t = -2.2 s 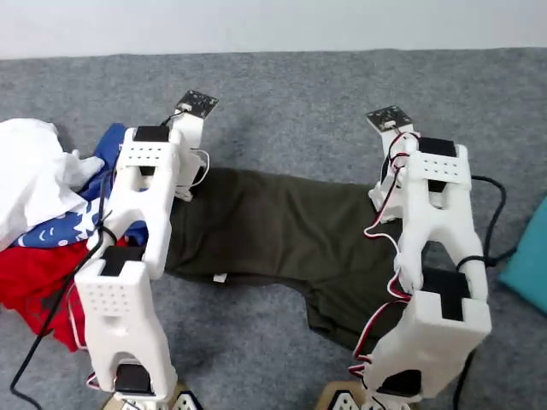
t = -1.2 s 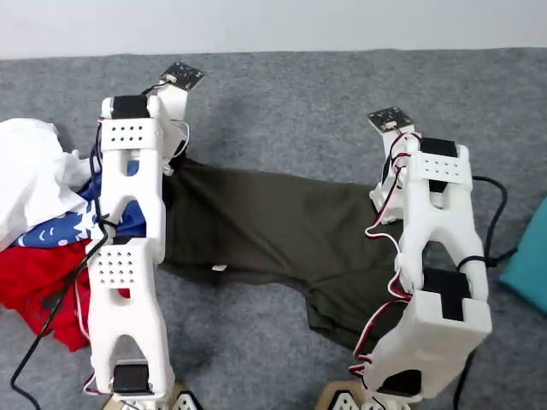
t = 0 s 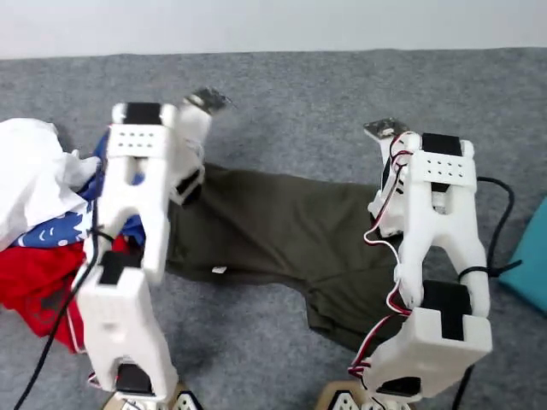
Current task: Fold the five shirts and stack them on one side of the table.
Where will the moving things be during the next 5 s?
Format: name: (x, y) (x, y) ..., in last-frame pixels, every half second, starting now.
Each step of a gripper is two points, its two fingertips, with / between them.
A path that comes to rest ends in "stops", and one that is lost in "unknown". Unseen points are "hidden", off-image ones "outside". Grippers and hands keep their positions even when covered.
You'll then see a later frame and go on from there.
left gripper: (186, 202)/(194, 197) (197, 264)/(204, 259) (179, 277)/(188, 270) (175, 249)/(185, 237) (222, 264)/(228, 250) (269, 279)/(271, 262) (312, 302)/(311, 281) (333, 344)/(335, 313) (327, 350)/(331, 315) (317, 344)/(325, 312) (318, 327)/(324, 307)
right gripper: (391, 236)/(411, 233) (390, 238)/(411, 236) (390, 243)/(411, 240) (380, 256)/(402, 254) outside outside outside outside outside outside outside

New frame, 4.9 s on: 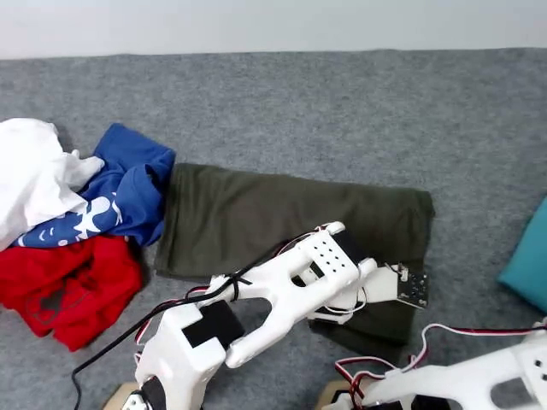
dark olive green shirt: (308, 243) (308, 243) (304, 237) (301, 233) (298, 229) stops
left gripper: (317, 331)/(324, 307) (320, 313)/(323, 307) (331, 278)/(332, 272) (327, 260)/(328, 254) (324, 243)/(324, 236) (323, 225)/(322, 218) (326, 213)/(325, 207) (328, 232)/(327, 224) (322, 227)/(318, 210) (325, 229)/(322, 211) (336, 256)/(334, 237)

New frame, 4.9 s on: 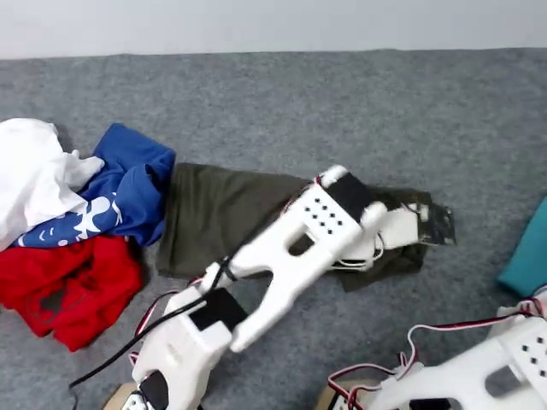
left gripper: (348, 273)/(348, 255) (248, 191)/(238, 180) (144, 157)/(125, 156) (123, 182)/(104, 182) (106, 202)/(88, 203) (108, 202)/(90, 203) (109, 203)/(91, 203) stops
right gripper: outside (433, 303)/(454, 303) (382, 288)/(404, 281) (364, 287)/(385, 279) (350, 283)/(370, 275) (355, 271)/(368, 265) (359, 259)/(367, 256) (366, 240)/(373, 237) (378, 211)/(385, 209) (395, 190)/(409, 188) (372, 210)/(395, 206)

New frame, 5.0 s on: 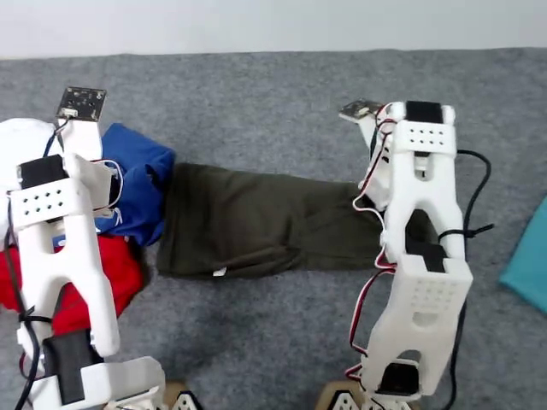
left gripper: (111, 207)/(93, 206) (111, 207)/(93, 206) (111, 205)/(93, 204) (122, 202)/(104, 200) (124, 202)/(106, 200) (124, 202)/(106, 200) (119, 202)/(101, 201) (96, 216)/(76, 218) (72, 236)/(51, 241) outside outside
right gripper: (372, 210)/(395, 206) (357, 242)/(381, 237) (363, 261)/(387, 255) (368, 271)/(391, 265) (367, 243)/(391, 238) (377, 232)/(400, 228) (376, 221)/(399, 218) (379, 216)/(403, 214) (351, 221)/(376, 220) (271, 213)/(295, 212) (210, 211)/(234, 208)

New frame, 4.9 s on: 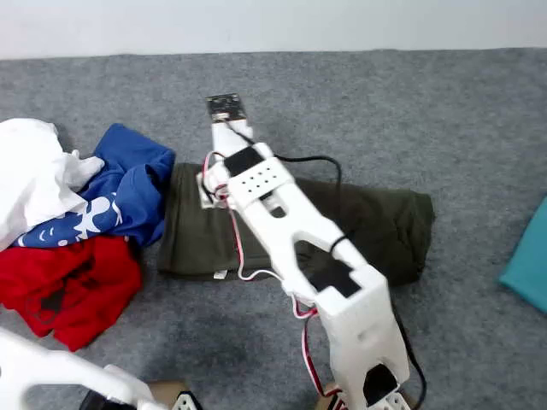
dark olive green shirt: (296, 228) (296, 228) (296, 228) (292, 229) (289, 231) (301, 232) (315, 222) (338, 231) (344, 235) (351, 238) (355, 240)
right gripper: (217, 208)/(242, 206) (179, 222)/(203, 216) (174, 237)/(197, 231) (178, 236)/(192, 232) (182, 234)/(188, 232) (215, 225)/(221, 223) (248, 186)/(254, 184) (308, 215)/(314, 214) (338, 217)/(348, 215) (368, 219)/(381, 216) (362, 220)/(381, 217)

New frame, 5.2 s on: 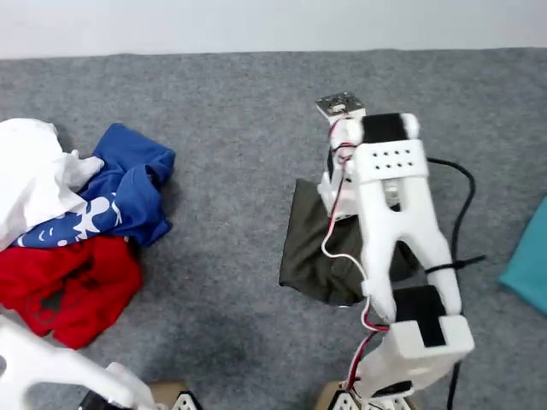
dark olive green shirt: (355, 240) (355, 240) (355, 240) (355, 238) (358, 237) (364, 239) (366, 243) stops
left gripper: outside outside outside outside outside outside outside outside outside (22, 273)/(4, 284) (114, 229)/(93, 228)
right gripper: (338, 221)/(360, 217) (319, 246)/(341, 244) (325, 258)/(347, 255) (366, 250)/(388, 249) (409, 250)/(430, 253) (432, 262)/(452, 267) (439, 264)/(459, 270) (415, 236)/(436, 238) (383, 209)/(406, 208) (399, 212)/(422, 214) (439, 220)/(461, 226)

